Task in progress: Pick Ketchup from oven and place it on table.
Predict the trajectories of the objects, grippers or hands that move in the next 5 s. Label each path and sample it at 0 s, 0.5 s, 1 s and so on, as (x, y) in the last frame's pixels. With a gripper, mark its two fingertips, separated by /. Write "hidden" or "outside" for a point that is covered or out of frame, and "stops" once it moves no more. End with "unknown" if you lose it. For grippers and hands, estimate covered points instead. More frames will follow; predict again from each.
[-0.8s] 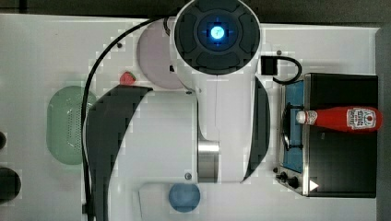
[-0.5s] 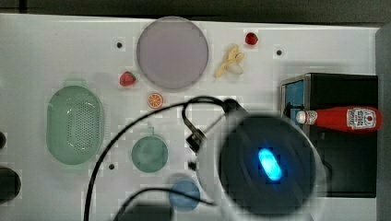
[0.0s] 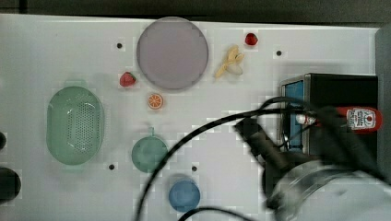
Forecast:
red ketchup bottle: (343, 118) (343, 118) (343, 118) (343, 118) (343, 117) (345, 116) (343, 116) (335, 84) hidden hidden hidden
gripper: (280, 176)/(249, 133) (320, 147)/(306, 107) (355, 154)/(349, 120) (366, 136)/(367, 102) (353, 141)/(353, 111) (352, 129)/(353, 106) (351, 134)/(351, 112) (355, 100)/(351, 70) (249, 77)/(231, 50) (194, 114)/(176, 98) (210, 128)/(196, 113)

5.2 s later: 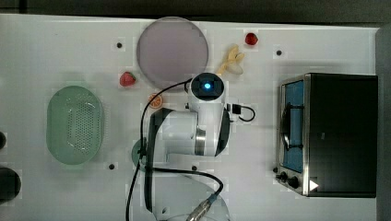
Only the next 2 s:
gripper: (212, 132)/(200, 118) (212, 139)/(195, 120) (211, 111)/(188, 86) (258, 91)/(220, 46) (262, 109)/(228, 69)

